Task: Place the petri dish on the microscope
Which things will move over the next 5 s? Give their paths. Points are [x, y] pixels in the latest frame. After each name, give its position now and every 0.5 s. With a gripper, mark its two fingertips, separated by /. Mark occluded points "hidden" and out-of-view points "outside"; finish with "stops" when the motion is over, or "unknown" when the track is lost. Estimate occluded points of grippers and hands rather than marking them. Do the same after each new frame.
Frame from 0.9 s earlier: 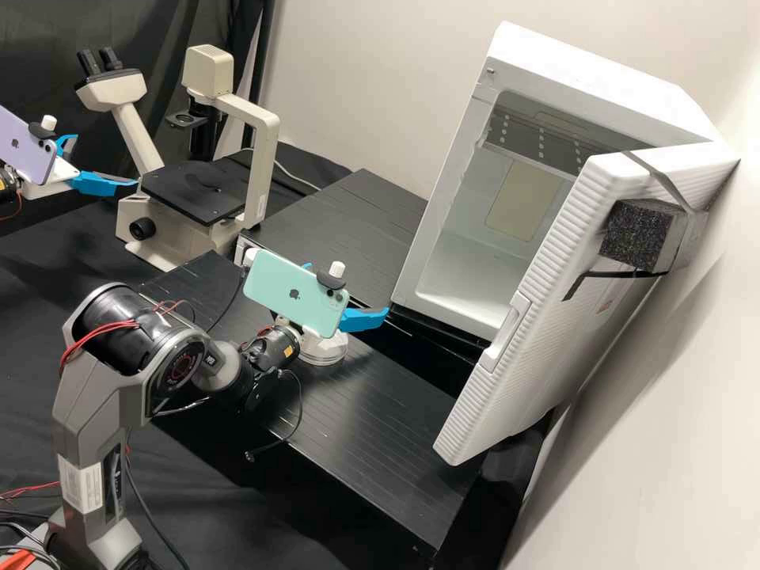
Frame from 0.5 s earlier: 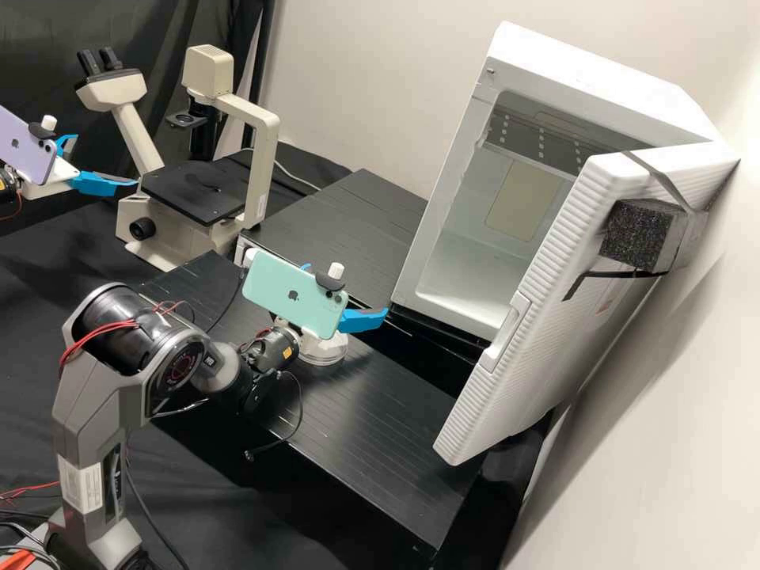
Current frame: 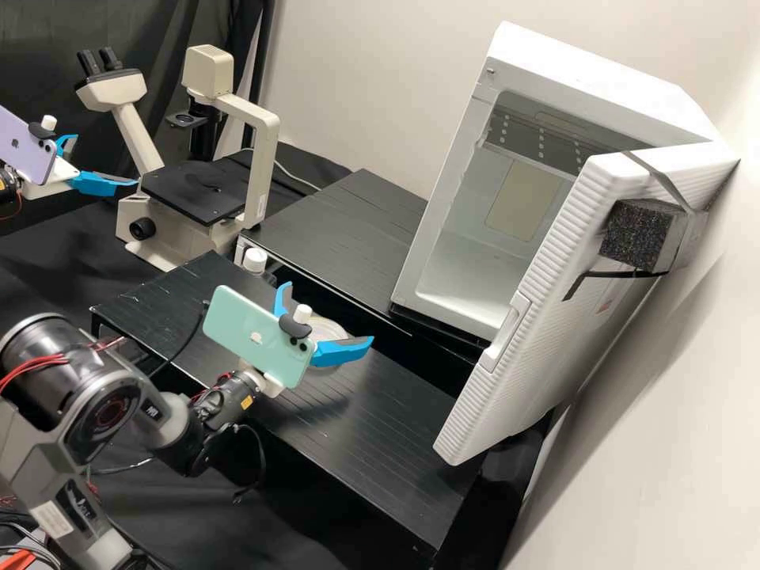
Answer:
clear petri dish: [318, 342] [318, 342] [318, 342] [318, 342] [318, 342] [318, 342] [317, 341] [317, 340] [311, 334] [278, 307] [228, 252]
robot's right gripper: [370, 340]/[288, 285] [344, 364]/[260, 309] [337, 377]/[258, 321] [342, 376]/[262, 323] [355, 381]/[275, 329] [343, 364]/[290, 334] [340, 357]/[286, 328] [341, 358]/[288, 328] [340, 358]/[287, 328] [301, 320]/[243, 294] [257, 259]/[194, 242]

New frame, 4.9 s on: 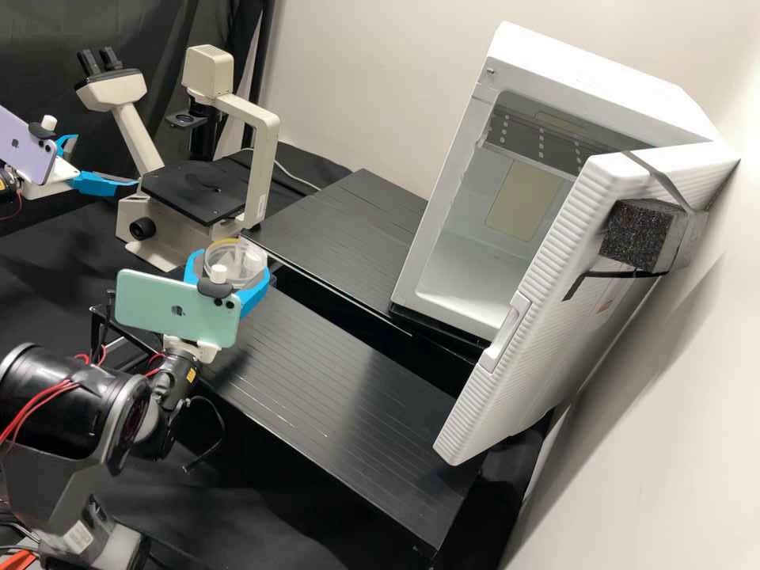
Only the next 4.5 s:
clear petri dish: [235, 264] [201, 205] [205, 191] [204, 189] [204, 186] [205, 185] [205, 183] [209, 182] stops
robot's right gripper: [263, 274]/[201, 256] [229, 208]/[166, 198] [231, 193]/[174, 183] [230, 182]/[176, 177] [227, 184]/[175, 181] [231, 186]/[181, 178] [229, 191]/[180, 179] [241, 192]/[176, 178] [251, 196]/[176, 182] [243, 201]/[165, 184]

